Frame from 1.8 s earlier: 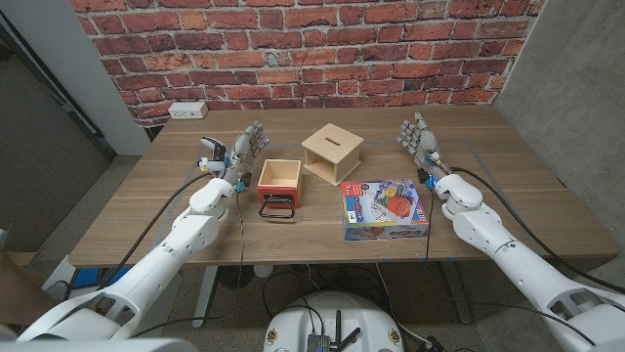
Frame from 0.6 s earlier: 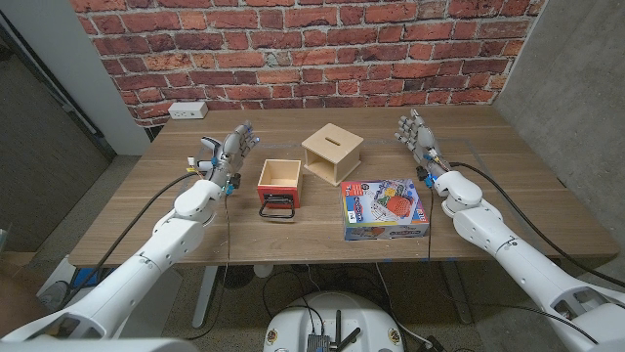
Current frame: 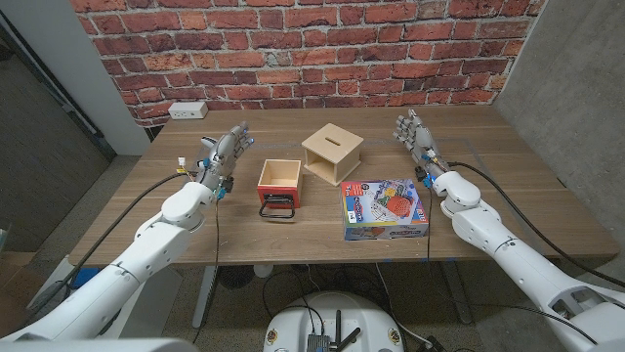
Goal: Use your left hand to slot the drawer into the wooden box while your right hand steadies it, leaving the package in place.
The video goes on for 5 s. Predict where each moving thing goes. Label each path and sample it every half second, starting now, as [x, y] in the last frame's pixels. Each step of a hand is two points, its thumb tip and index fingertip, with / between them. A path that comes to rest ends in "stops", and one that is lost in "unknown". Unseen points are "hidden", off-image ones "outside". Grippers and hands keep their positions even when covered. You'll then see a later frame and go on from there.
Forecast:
left hand: [252, 140]/[245, 123] [251, 141]/[248, 124] [249, 144]/[254, 125] [260, 147]/[260, 132] [270, 151]/[266, 138] [279, 166]/[274, 147] [287, 181]/[283, 156] [284, 185]/[283, 163] [282, 189]/[284, 167] [281, 192]/[286, 170] [279, 196]/[287, 173]

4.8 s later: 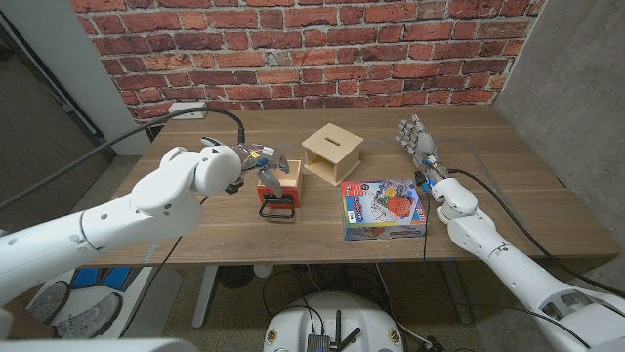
left hand: [280, 195]/[287, 171] [278, 198]/[287, 175] [276, 201]/[286, 179] [274, 203]/[286, 183] [274, 204]/[285, 185] [274, 204]/[285, 186] [274, 202]/[283, 186] stops

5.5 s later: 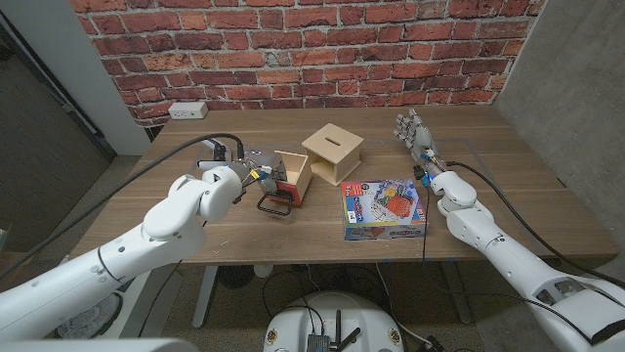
wooden drawer with red front and black handle: [287, 179] [291, 179] [294, 179] [297, 178] [299, 178] stops
left hand: [271, 192]/[282, 180] [276, 190]/[286, 179] [278, 189]/[288, 178] [280, 187]/[290, 177] stops
right hand: [409, 122]/[411, 110] [408, 121]/[409, 108] [401, 121]/[402, 108] [392, 122]/[390, 110] [383, 124]/[378, 111] [374, 127]/[370, 114] [365, 131]/[362, 118] [355, 136]/[355, 122] [351, 147]/[350, 131] [350, 155]/[348, 137] [350, 159]/[347, 141]

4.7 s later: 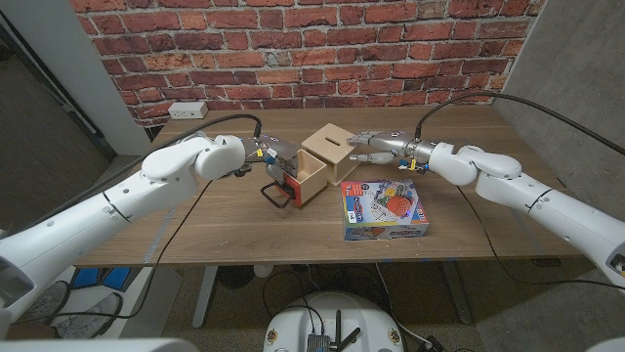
left hand: [281, 184]/[293, 174] [284, 184]/[295, 175] [286, 184]/[297, 175] [288, 184]/[298, 175] [287, 183]/[298, 174] [287, 182]/[297, 173] [288, 181]/[298, 172] [290, 180]/[301, 172] [292, 179]/[303, 170] stops

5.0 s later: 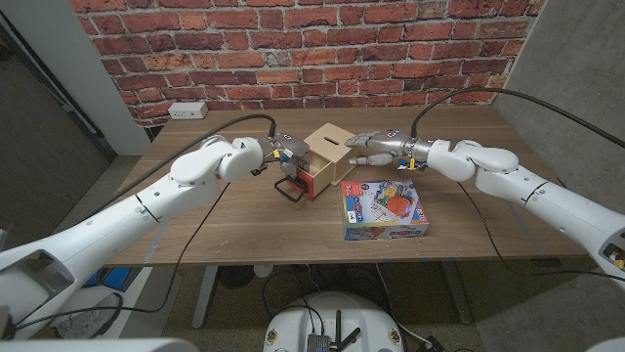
left hand: [295, 177]/[305, 169] [297, 176]/[307, 167] [299, 174]/[310, 165] [301, 172]/[312, 163] [302, 171]/[313, 161] [304, 174]/[315, 163] [305, 176]/[315, 163] [305, 176]/[316, 163] [306, 175]/[318, 161] [307, 174]/[320, 158] [306, 173]/[322, 154]

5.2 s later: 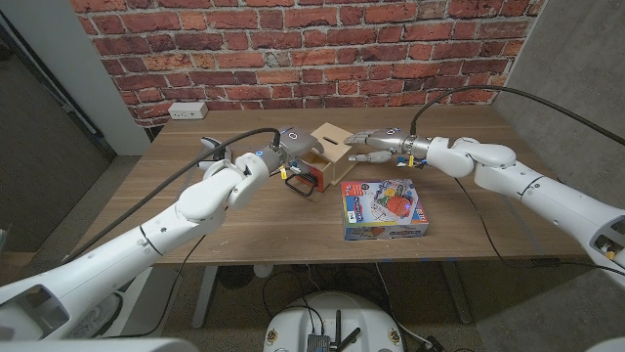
left hand: [305, 173]/[322, 153] [304, 173]/[322, 150] [304, 173]/[325, 146] [304, 173]/[327, 144] [304, 174]/[327, 144] [305, 174]/[327, 144] [304, 174]/[325, 143] [304, 174]/[326, 139] stops

